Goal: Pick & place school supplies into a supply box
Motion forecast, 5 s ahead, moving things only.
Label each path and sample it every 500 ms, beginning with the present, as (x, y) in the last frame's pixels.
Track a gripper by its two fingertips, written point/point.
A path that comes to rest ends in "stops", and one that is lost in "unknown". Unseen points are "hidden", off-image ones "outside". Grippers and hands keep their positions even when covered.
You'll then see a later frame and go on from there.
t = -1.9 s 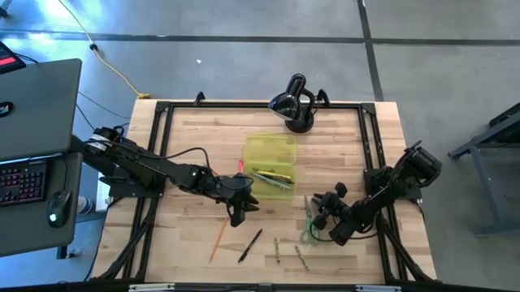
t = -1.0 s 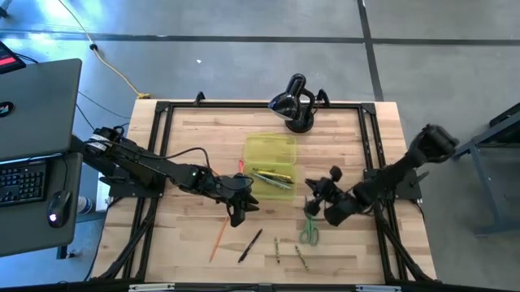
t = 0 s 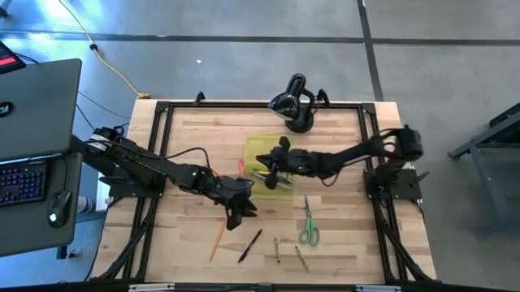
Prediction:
robot's left gripper: (257, 211)/(256, 217) (256, 213)/(255, 220) (256, 213)/(255, 219) (252, 210)/(252, 216) (237, 206)/(240, 212) (233, 200)/(238, 204) (235, 185)/(240, 188) (238, 179)/(243, 182) (238, 179)/(243, 182) (233, 177)/(238, 180) (234, 176)/(239, 179)
robot's right gripper: (257, 158)/(257, 158) (254, 166)/(254, 166) (253, 171)/(255, 167) (266, 167)/(267, 162) (288, 181)/(289, 175) (286, 189)/(287, 183) stops

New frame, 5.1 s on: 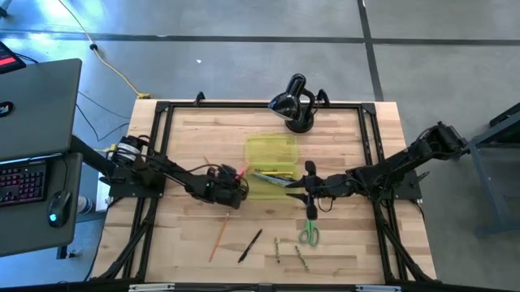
pink marker: (236, 178) (236, 178) (235, 177) (239, 174) (239, 171) (252, 174) (268, 178) (278, 181) stops
robot's left gripper: (234, 175)/(239, 178) (234, 174)/(239, 176) (237, 173)/(242, 176) (238, 169)/(243, 171) (242, 169)/(243, 169) (246, 165)/(247, 165) (279, 174)/(280, 176) (281, 179)/(284, 182) (290, 173)/(293, 179) (278, 161)/(280, 166) (252, 142)/(256, 147)
robot's right gripper: (286, 194)/(286, 188) (286, 195)/(286, 189) (286, 195)/(286, 189) (286, 195)/(286, 189) (286, 195)/(286, 189) (286, 195)/(286, 190) (289, 205)/(288, 199) (298, 217)/(297, 211) (305, 222)/(305, 217) (315, 233)/(316, 229) (308, 246)/(309, 242)

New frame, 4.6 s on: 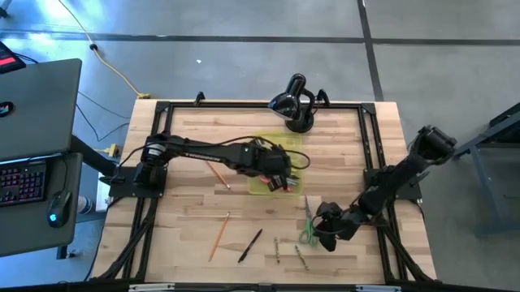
robot's left gripper: (272, 157)/(275, 163) (248, 141)/(252, 145) (241, 155)/(246, 160) (237, 181)/(242, 187) (237, 185)/(242, 191) (238, 188)/(244, 193) (240, 190)/(245, 195) stops
robot's right gripper: (313, 236)/(314, 232) (306, 246)/(308, 242) (296, 258)/(298, 252) (300, 260)/(302, 255) (298, 255)/(300, 250) (298, 258)/(300, 253) (298, 253)/(300, 250) (297, 249)/(297, 249) (292, 216)/(293, 216) (280, 177)/(280, 177) (275, 177)/(276, 176)

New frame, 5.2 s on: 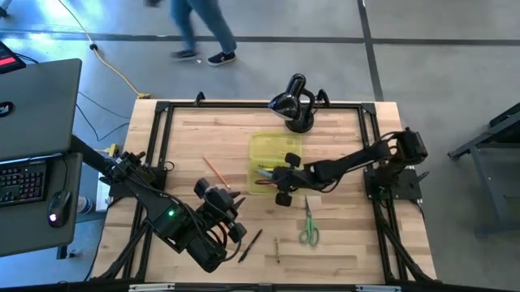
robot's left gripper: (240, 192)/(245, 198) (229, 192)/(234, 198) (211, 176)/(216, 180) (207, 171)/(212, 174) (207, 168)/(212, 171) (208, 172)/(213, 176) (214, 168)/(219, 171) (237, 177)/(239, 182) (221, 164)/(221, 170) (219, 169)/(219, 174) (224, 173)/(223, 178)
robot's right gripper: (274, 181)/(275, 177) (275, 180)/(277, 174) (286, 191)/(287, 184) (291, 195)/(292, 189) (287, 192)/(289, 185) (287, 192)/(289, 186) (296, 202)/(297, 195) (303, 215)/(304, 207) (304, 216)/(305, 209) (304, 214)/(305, 207) (304, 209)/(305, 202)

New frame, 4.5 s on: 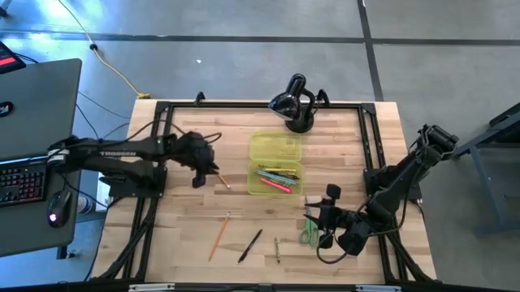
orange pencil: (217, 173) (217, 173) (217, 173) (217, 173) (213, 178) stops
robot's left gripper: (219, 169)/(219, 174) (224, 173)/(223, 178) (225, 180)/(223, 185) (228, 184)/(225, 189) (231, 188)/(229, 193) (230, 187)/(229, 192) (231, 190)/(231, 190) (238, 187)/(238, 187) (241, 187)/(240, 188) (237, 193)/(235, 197) (234, 184)/(233, 186)

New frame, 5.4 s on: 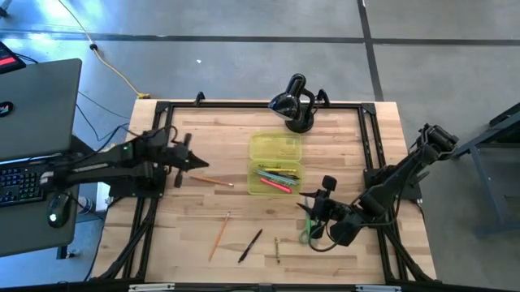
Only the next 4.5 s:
robot's left gripper: (209, 166)/(209, 167) (208, 164)/(208, 167) (206, 164)/(207, 167) (206, 176)/(206, 177) (211, 169)/(211, 177) (212, 175)/(211, 180) (217, 171)/(216, 177) (220, 175)/(219, 180) (221, 179)/(220, 184) (222, 181)/(222, 186)

